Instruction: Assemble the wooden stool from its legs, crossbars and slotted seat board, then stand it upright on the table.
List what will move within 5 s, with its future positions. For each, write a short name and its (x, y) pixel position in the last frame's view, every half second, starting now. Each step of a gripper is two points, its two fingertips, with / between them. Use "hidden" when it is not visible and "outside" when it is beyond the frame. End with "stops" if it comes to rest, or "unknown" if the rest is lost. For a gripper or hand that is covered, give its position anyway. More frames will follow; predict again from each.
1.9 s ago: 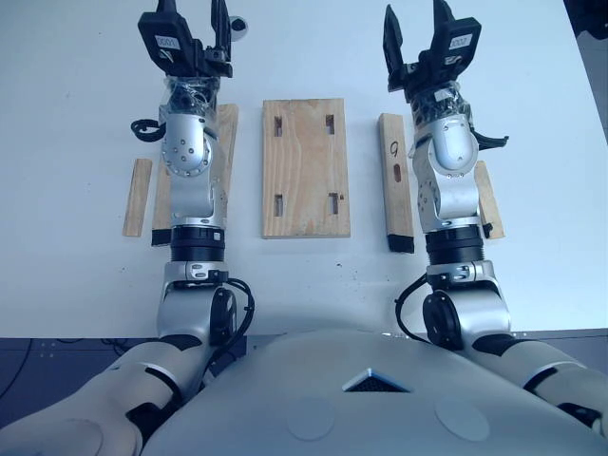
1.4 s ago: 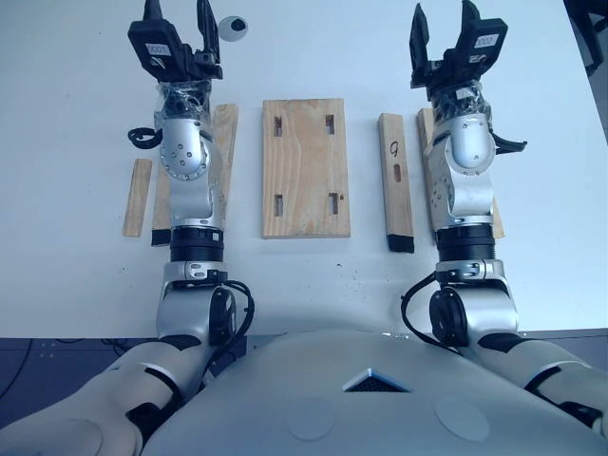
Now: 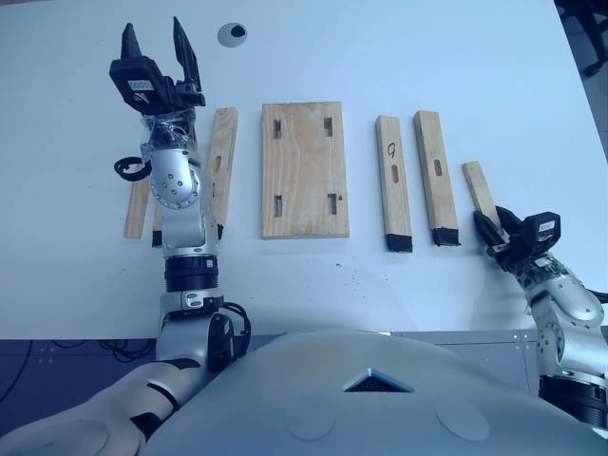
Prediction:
short wooden crossbar: (484, 199) (410, 85) (345, 26) (285, 50) (215, 77) (145, 103) (124, 123) (136, 137) (147, 152) stops
left gripper: (129, 23)/(175, 16) (243, 28)/(270, 15) (309, 18)/(324, 9) (277, 12)/(288, 12) (203, 44)/(215, 41) (130, 75)/(141, 71) (109, 97)/(121, 93) (123, 112)/(135, 110) (137, 127)/(149, 126) (148, 164)/(171, 167) (155, 179)/(182, 184)
right gripper: (474, 211)/(496, 206) (403, 102)/(425, 84) (346, 52)/(366, 24) (329, 78)/(348, 48) (341, 92)/(366, 60) (353, 105)/(383, 72) (358, 113)/(390, 80) (359, 117)/(390, 85) (359, 121)/(389, 89) (360, 130)/(391, 100) (360, 131)/(390, 101)

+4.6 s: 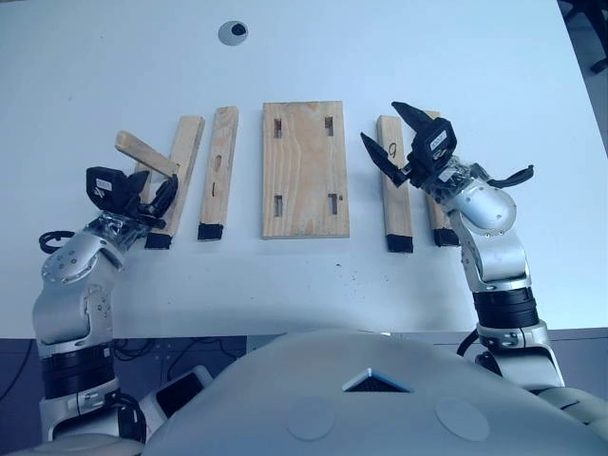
short wooden crossbar: (148, 155) (150, 152) (129, 105) hidden (280, 10) (294, 57) (308, 104) (312, 137) (315, 157) (318, 163) (322, 169)
wooden leg with black tip: (176, 181) (180, 178) (194, 104) (282, 25) (326, 46) (349, 76) (372, 105) (385, 130) (393, 145) (395, 148) (398, 150)
slotted wooden seat board: (305, 168) (305, 168) (305, 168) (305, 168) (305, 168) (305, 168) (305, 168) (302, 168) (304, 168) (312, 171) (320, 174)
left gripper: (150, 171)/(176, 175) (156, 181)/(183, 186) (177, 129)/(204, 131) (277, 48)/(289, 44) (296, 68)/(311, 64) (234, 68)/(247, 64) (172, 68)/(184, 63) (170, 84)/(181, 78) (179, 95)/(189, 89) stops
right gripper: (360, 132)/(391, 103) (359, 130)/(390, 101) (364, 96)/(394, 72) (360, 0)/(375, 2) (320, 11)/(312, 20) (331, 67)/(330, 63) (342, 123)/(348, 106) (349, 160)/(354, 133) (356, 184)/(358, 149) (362, 196)/(362, 155) (369, 207)/(365, 160)

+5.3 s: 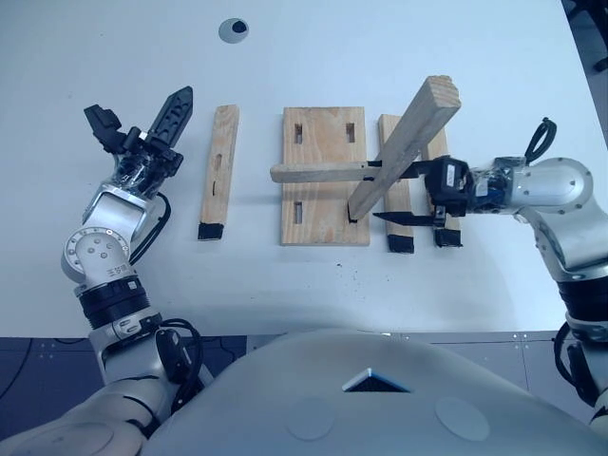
wooden leg with black tip: (400, 152) (397, 158) stops
slotted wooden seat board: (325, 176) (323, 168) (321, 162) stops
wooden leg marked 9: (396, 182) (396, 182) (396, 182) (396, 183) (397, 183) (401, 172) (380, 19) (353, 19) (332, 19) (263, 51) (228, 99)
left gripper: (181, 92)/(191, 86) (177, 90)/(187, 84) (175, 88)/(185, 83) (182, 93)/(191, 87) (189, 98)/(199, 92) (199, 83)/(208, 77) (280, 0)/(299, 0) (292, 0)/(311, 0) (302, 0)/(320, 0) (248, 40)/(268, 42) (220, 86)/(243, 98)
right gripper: (372, 214)/(368, 163) (373, 201)/(370, 166) (378, 192)/(379, 163) (395, 198)/(403, 149) (386, 197)/(399, 161) (390, 184)/(407, 165) (358, 16)/(388, 0) (336, 29)/(360, 2) (323, 36)/(340, 3) (393, 14)/(413, 1) (442, 0)/(468, 0)

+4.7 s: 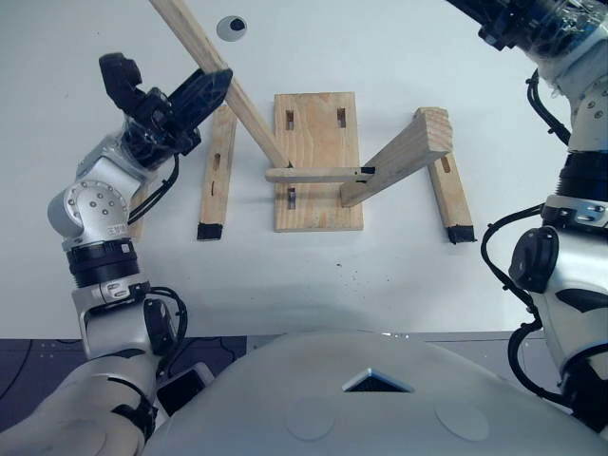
short wooden crossbar: (317, 175) (317, 177) (317, 177) (317, 177) (318, 175) (331, 171) (374, 162) (365, 164) stops
wooden leg with black tip: (393, 160) (393, 162) (393, 162) (393, 162) (394, 162) (407, 156) (447, 137) (441, 141) stops
slotted wooden seat board: (317, 162) (317, 162) (317, 162) (317, 162) (318, 162) (325, 161) (346, 155) (340, 157) stops
wooden leg marked 9: (219, 73) (234, 116) (234, 116) (231, 130) (229, 148) (240, 161) (264, 168) (269, 160) (279, 157) stops
left gripper: (211, 66)/(233, 70) (226, 100)/(250, 117) (228, 101)/(253, 122) (227, 118)/(252, 146) (229, 136)/(253, 168) (246, 150)/(264, 182) (274, 154)/(281, 188) (280, 148)/(289, 184) (279, 165)/(290, 189) (274, 189)/(278, 203) (276, 181)/(284, 203)
right gripper: (439, 0)/(465, 0) (445, 0)/(470, 0) (437, 0)/(462, 0) (426, 0)/(450, 0) (417, 1)/(442, 0) (415, 2)/(442, 0) (417, 7)/(444, 0) (429, 16)/(456, 1) (434, 16)/(462, 3) (450, 8)/(479, 0) (468, 9)/(497, 0)

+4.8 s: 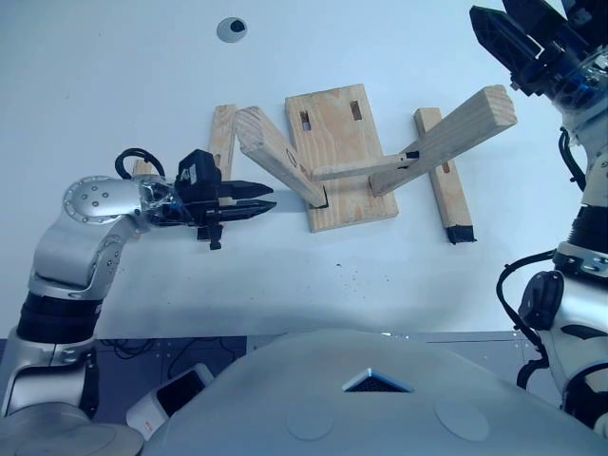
short wooden crossbar: (363, 166) (363, 166) (363, 166) (363, 166) (364, 166) (370, 165) (368, 164) (370, 163) (392, 158) (398, 154) (397, 150)
wooden leg with black tip: (440, 143) (440, 143) (440, 143) (440, 143) (441, 143) (446, 146) (443, 145) (445, 144) (445, 118) (445, 109) (443, 105)
wooden leg marked 9: (282, 160) (282, 160) (282, 158) (282, 158) (298, 160) (310, 158) (308, 157) (307, 156) (348, 187) (359, 194) (359, 191)
left gripper: (274, 190)/(277, 203) (280, 169)/(294, 203) (284, 154)/(305, 194) (288, 154)/(308, 183) (302, 155)/(320, 187) (312, 152)/(327, 187) (294, 200)/(297, 219) (280, 111)/(286, 124) (347, 138)/(341, 155) (315, 111)/(313, 127) (270, 81)/(273, 95)
right gripper: (471, 7)/(501, 0) (462, 13)/(491, 0) (456, 18)/(485, 1) (454, 20)/(484, 2) (455, 17)/(485, 0) (449, 54)/(479, 36) (434, 69)/(463, 52) (474, 159)/(487, 135) (419, 158)/(437, 130) (395, 200)/(408, 166) (385, 245)/(392, 206)

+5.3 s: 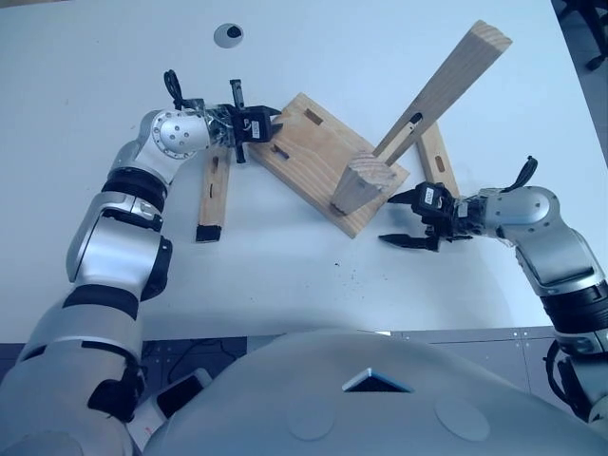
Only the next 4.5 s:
short wooden crossbar: (391, 144) (389, 140) (395, 135) (404, 128) (412, 122) (399, 82) (349, 96) (349, 96) (312, 64) (314, 56)
wooden leg with black tip: (434, 98) (431, 94) (425, 85) (417, 73) (410, 61) (364, 36) (295, 54) (295, 54) (254, 53) (258, 48)
slotted wooden seat board: (329, 164) (326, 162) (328, 165) (332, 169) (336, 173) (338, 161) (308, 190) (308, 190) (317, 172) (323, 165)
wooden leg marked 9: (360, 185) (357, 182) (379, 175) (410, 166) (440, 158) (449, 99) (409, 100) (409, 100) (366, 45) (367, 40)
left gripper: (282, 112)/(284, 124) (269, 116)/(270, 128) (266, 131)/(266, 142) (265, 150)/(266, 162) (264, 169)/(265, 181) (275, 191)/(274, 202) (313, 196)/(312, 209) (257, 148)/(260, 161) (275, 171)/(276, 182) (264, 133)/(269, 143)
right gripper: (378, 237)/(387, 200) (378, 234)/(385, 198) (387, 223)/(394, 189) (399, 210)/(407, 177) (411, 196)/(420, 166) (415, 141)/(427, 93) (387, 83)/(415, 36) (380, 212)/(389, 170) (360, 168)/(382, 136) (350, 72)/(384, 55)

